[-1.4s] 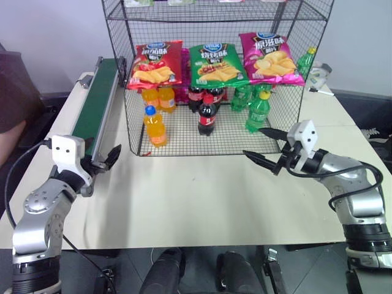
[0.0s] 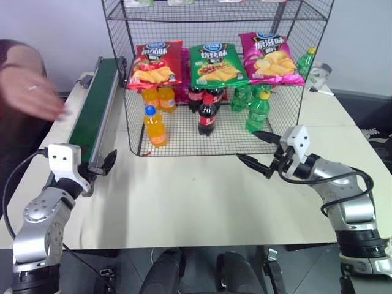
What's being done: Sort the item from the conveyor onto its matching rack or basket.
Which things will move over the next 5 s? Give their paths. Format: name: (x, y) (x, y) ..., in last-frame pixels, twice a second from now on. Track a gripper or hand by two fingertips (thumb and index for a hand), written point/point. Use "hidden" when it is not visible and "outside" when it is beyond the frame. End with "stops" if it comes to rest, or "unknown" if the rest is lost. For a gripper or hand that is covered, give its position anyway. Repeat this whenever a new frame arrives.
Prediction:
orange soda bottle with blue cap: (155, 127) (119, 99) (74, 64) (81, 44) (93, 52) (91, 62) (86, 74) (80, 86) (75, 98) (67, 114) (60, 128)
left gripper: (87, 144)/(116, 149) (86, 141)/(115, 146) (85, 138)/(115, 142) (82, 136)/(112, 138) (66, 135)/(97, 135) (55, 133)/(88, 132) (51, 133)/(83, 131) (46, 132)/(79, 130) (42, 132)/(75, 129) (39, 131)/(70, 128) (37, 130)/(65, 126)
right gripper: (236, 154)/(251, 132) (220, 154)/(237, 131) (203, 155)/(222, 130) (192, 153)/(213, 130) (188, 153)/(208, 130) (186, 153)/(206, 131) (185, 152)/(205, 130) stops
human hand: (54, 93)/(69, 111) (76, 61)/(93, 73) (46, 32)/(63, 37) (63, 23)/(77, 23) (73, 34)/(95, 28) outside outside outside outside outside outside

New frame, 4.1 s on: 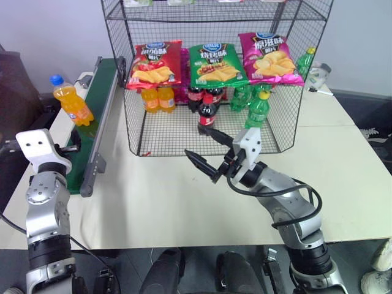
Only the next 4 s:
orange soda bottle with blue cap: (72, 102) (65, 117) (59, 131) (72, 135) (150, 124) (165, 124) (165, 124) (163, 126) (161, 127)
left gripper: (42, 132)/(74, 129) (39, 131)/(69, 127) (36, 130)/(64, 125) (52, 124)/(79, 120) (136, 113)/(162, 115) (153, 113)/(172, 114) (152, 113)/(174, 114) (142, 116)/(166, 118) (135, 119)/(161, 124)
right gripper: (184, 149)/(203, 127) (185, 150)/(203, 128) (185, 150)/(203, 129) (187, 150)/(206, 128) (199, 142)/(220, 120) (219, 141)/(242, 121) (221, 146)/(243, 127) (220, 145)/(242, 124) (220, 144)/(241, 123)

